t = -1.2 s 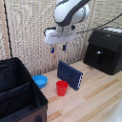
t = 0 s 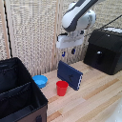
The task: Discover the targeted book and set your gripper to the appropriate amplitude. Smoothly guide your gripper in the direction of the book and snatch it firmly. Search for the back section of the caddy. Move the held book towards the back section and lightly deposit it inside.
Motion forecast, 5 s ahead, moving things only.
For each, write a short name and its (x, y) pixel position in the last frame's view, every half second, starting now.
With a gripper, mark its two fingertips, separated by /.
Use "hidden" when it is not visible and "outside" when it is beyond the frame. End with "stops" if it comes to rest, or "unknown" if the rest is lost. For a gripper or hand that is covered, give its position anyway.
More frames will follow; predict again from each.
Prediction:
dark blue book: (70, 75) (70, 75) (70, 75) (70, 75) (68, 74) (66, 70) (66, 59) (64, 52) (63, 45) (61, 39) (58, 28)
gripper: (73, 53)/(65, 55) (73, 60)/(65, 63) (73, 67)/(65, 69) (74, 69)/(65, 71) (68, 71)/(64, 71) (67, 63)/(64, 63) (67, 51)/(64, 51) (63, 46)/(60, 46) (61, 43)/(58, 42) (65, 35)/(62, 34) (65, 24)/(62, 23)

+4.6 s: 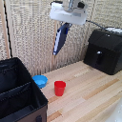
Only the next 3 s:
dark blue book: (61, 38) (58, 25) (46, 27) (32, 34) (16, 41) (5, 53) (5, 66)
gripper: (65, 34)/(62, 33) (64, 21)/(61, 20) (54, 19)/(51, 18) (39, 28)/(36, 26) (25, 34)/(22, 32) (12, 44)/(9, 42) (8, 59)/(6, 57)

